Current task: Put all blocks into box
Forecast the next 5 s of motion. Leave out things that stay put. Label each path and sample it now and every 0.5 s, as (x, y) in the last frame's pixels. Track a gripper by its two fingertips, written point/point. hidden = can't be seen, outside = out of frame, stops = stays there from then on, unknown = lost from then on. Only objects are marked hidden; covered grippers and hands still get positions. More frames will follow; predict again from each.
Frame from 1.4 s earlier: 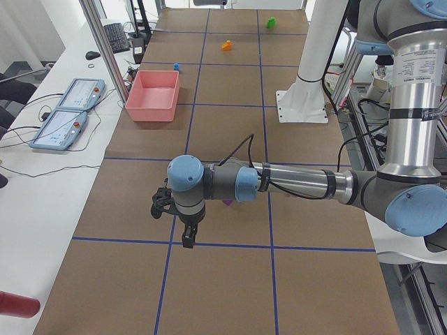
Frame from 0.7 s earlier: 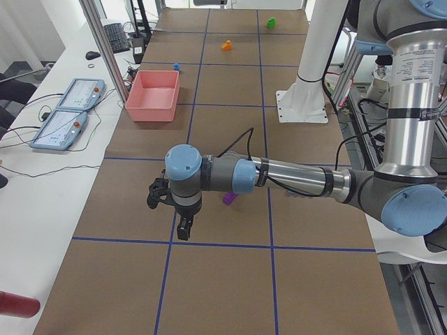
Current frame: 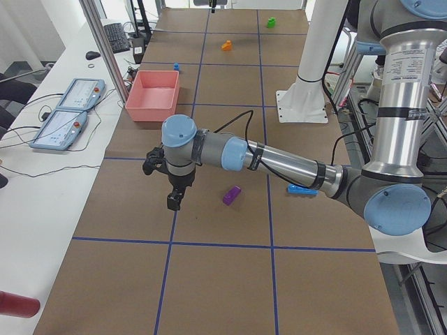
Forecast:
orange block: (226, 46) (226, 46) (226, 46) (226, 46) (226, 46) (226, 46) (225, 45) (219, 41) (213, 36) (206, 32) (195, 31)
robot's left gripper: (177, 209)/(188, 187) (176, 200)/(189, 179) (178, 198)/(190, 178) (179, 197)/(191, 176) (180, 195)/(192, 174) (180, 193)/(192, 172) (180, 192)/(192, 171) (182, 189)/(193, 168) (195, 177)/(208, 159) (212, 179)/(220, 161) (222, 192)/(221, 173)
robot's right gripper: (214, 15)/(211, 9) (215, 31)/(212, 25) (219, 43)/(217, 37) (224, 46)/(221, 40) (230, 51)/(227, 44) (232, 51)/(230, 44) (231, 49)/(230, 46) (228, 41)/(227, 39) (220, 38)/(219, 37) (211, 38)/(211, 36) (200, 36)/(201, 35)

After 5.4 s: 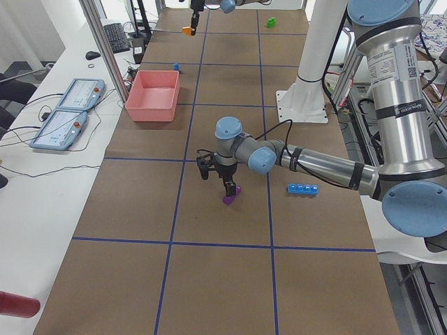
orange block: (188, 31) (180, 31) (172, 31) (165, 31) (162, 34) (159, 37) (156, 42) (153, 55) (150, 67) (151, 96) (151, 96)
purple block: (232, 195) (232, 195) (232, 195) (232, 195) (234, 194) (235, 194) (236, 191) (234, 180) (231, 168) (221, 150) (205, 121)
robot's left gripper: (228, 196)/(222, 178) (233, 199)/(224, 184) (233, 202)/(224, 187) (232, 202)/(223, 188) (233, 203)/(224, 189) (233, 203)/(228, 196) (238, 196)/(235, 191) (239, 181)/(235, 175) (232, 173)/(228, 167) (221, 155)/(218, 149) (209, 125)/(206, 118)
robot's right gripper: (193, 37)/(194, 36) (181, 39)/(182, 38) (174, 38)/(175, 37) (170, 38)/(171, 37) (169, 39)/(170, 37) (166, 41)/(168, 39) (160, 50)/(161, 48) (154, 64)/(156, 61) (155, 75)/(156, 72) (153, 74)/(156, 69) (156, 62)/(159, 56)

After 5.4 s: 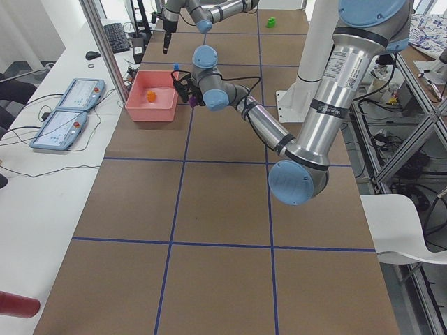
purple block: (193, 100) (182, 93) (170, 86) (159, 80) (159, 89) (159, 98) (159, 103) stops
small blue block: (176, 68) hidden hidden hidden hidden hidden hidden hidden hidden hidden (161, 50)
robot's left gripper: (198, 104)/(194, 98) (182, 88)/(178, 82) (169, 80)/(166, 75) (161, 84)/(158, 78) (159, 91)/(155, 86) (160, 93)/(155, 87) (163, 92)/(154, 79) (172, 82)/(162, 70) (195, 95)/(187, 82) (215, 121)/(209, 109) (229, 141)/(226, 129)
robot's right gripper: (165, 54)/(166, 48) (171, 55)/(170, 48) (174, 59)/(172, 51) (175, 65)/(172, 57) (176, 68)/(173, 60) (176, 73)/(174, 65) (176, 73)/(174, 66) (174, 71)/(173, 68) (173, 66)/(172, 64) (167, 52)/(166, 50) (158, 47)/(159, 46)

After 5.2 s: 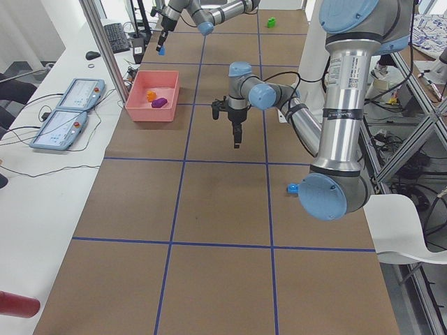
small blue block: (161, 50) (163, 63) (166, 77) (168, 89) stops
robot's left gripper: (236, 148)/(235, 135) (252, 159)/(253, 146) (272, 169)/(272, 154) (283, 178)/(282, 162) (291, 191)/(290, 174) (301, 191)/(299, 175) (303, 191)/(302, 175) (304, 192)/(303, 177) (305, 192)/(305, 180) (305, 194)/(305, 182) (305, 189)/(305, 183)
robot's right gripper: (157, 52)/(158, 50) (155, 67)/(156, 64) (155, 71)/(157, 67) (153, 68)/(156, 62) (159, 65)/(161, 59) (170, 51)/(172, 47) (187, 41)/(188, 37) (195, 37)/(196, 33) (203, 30)/(203, 26) (204, 27)/(204, 23) (210, 22)/(209, 18)

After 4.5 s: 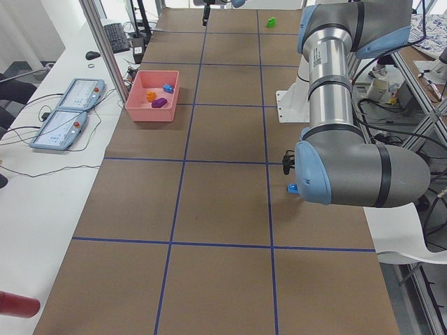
long blue block: (302, 189) (303, 183) (298, 166) (289, 141) (279, 124) (270, 113) (260, 102) (254, 98) (250, 96) (246, 95) (237, 89)
robot's left gripper: (305, 194)/(305, 182) (305, 190)/(305, 183) (304, 171)/(303, 165) (291, 145)/(290, 138) (280, 119)/(278, 113) (270, 105)/(268, 98) (260, 101)/(259, 94) (255, 101)/(253, 95) (254, 102)/(252, 96) (249, 100)/(248, 94) (235, 94)/(233, 87)
robot's right gripper: (204, 27)/(204, 24) (210, 22)/(209, 18) (217, 16)/(216, 11) (223, 15)/(221, 10) (233, 16)/(231, 11) (246, 19)/(243, 13) (258, 23)/(254, 17) (265, 22)/(260, 16) (268, 22)/(262, 17) (271, 24)/(264, 20) (274, 25)/(268, 21)

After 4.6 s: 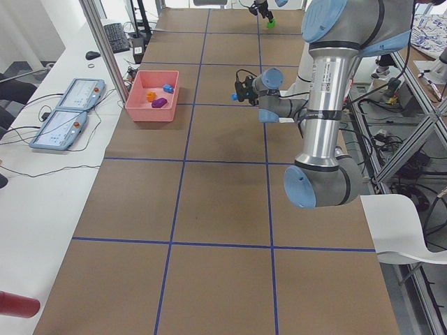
long blue block: (245, 95) (234, 87) (224, 80) (201, 75) (178, 70) (161, 83) (162, 93) (168, 102) (169, 104) hidden hidden
green block: (271, 22) (270, 22) (270, 22) (265, 13) (259, 4) (248, 1) (236, 1) (224, 1) (207, 3) (190, 16) (173, 38)
robot's left gripper: (246, 98)/(245, 91) (232, 93)/(230, 87) (225, 84)/(224, 78) (210, 76)/(208, 70) (180, 72)/(177, 67) (160, 87)/(156, 82) (165, 93)/(155, 82) (162, 89)/(150, 77) (158, 97)/(147, 83) (152, 122)/(147, 107) (160, 150)/(161, 135)
robot's right gripper: (272, 25)/(265, 20) (273, 25)/(268, 22) (271, 25)/(269, 23) (272, 17)/(270, 15) (261, 7)/(259, 4) (249, 3)/(247, 0) (240, 3)/outside (227, 2)/outside (207, 2)/outside (188, 15)/(187, 12) (168, 40)/(168, 37)

